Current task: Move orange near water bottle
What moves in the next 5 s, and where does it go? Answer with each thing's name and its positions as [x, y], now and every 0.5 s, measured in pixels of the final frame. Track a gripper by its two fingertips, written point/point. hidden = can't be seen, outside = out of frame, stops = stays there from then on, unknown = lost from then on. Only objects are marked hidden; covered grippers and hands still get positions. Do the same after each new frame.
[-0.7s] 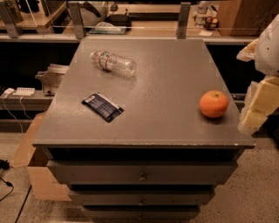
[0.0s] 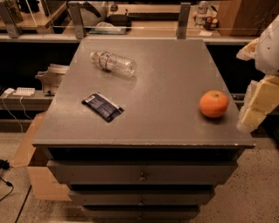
orange: [214, 104] [214, 104] [214, 104] [214, 104] [214, 104] [214, 104] [212, 100] [210, 98] [202, 93] [186, 80] [164, 63]
robot gripper with yellow fingers: [242, 128]/[238, 56] [235, 126]/[232, 60] [227, 124]/[226, 63] [220, 121]/[220, 69] [215, 119]/[215, 79] [210, 117]/[210, 89] [208, 112]/[206, 88] [206, 109]/[204, 85] [198, 104]/[196, 81] [183, 91]/[181, 68] [162, 74]/[159, 52]

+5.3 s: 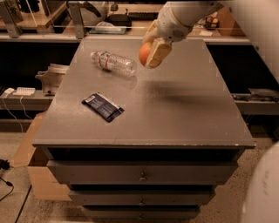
orange: [151, 54] [146, 57] [144, 62] [144, 66] [144, 69] [144, 69] [144, 68] [145, 68] stops
robot gripper with yellow fingers: [149, 66]/[145, 44] [146, 68]/[140, 47] [143, 71]/[138, 51] [143, 76]/[138, 55] [143, 78]/[139, 58] [142, 79]/[138, 59] [144, 80]/[139, 54] [147, 82]/[141, 48] [150, 84]/[143, 41] [159, 83]/[152, 40] [167, 82]/[161, 40]

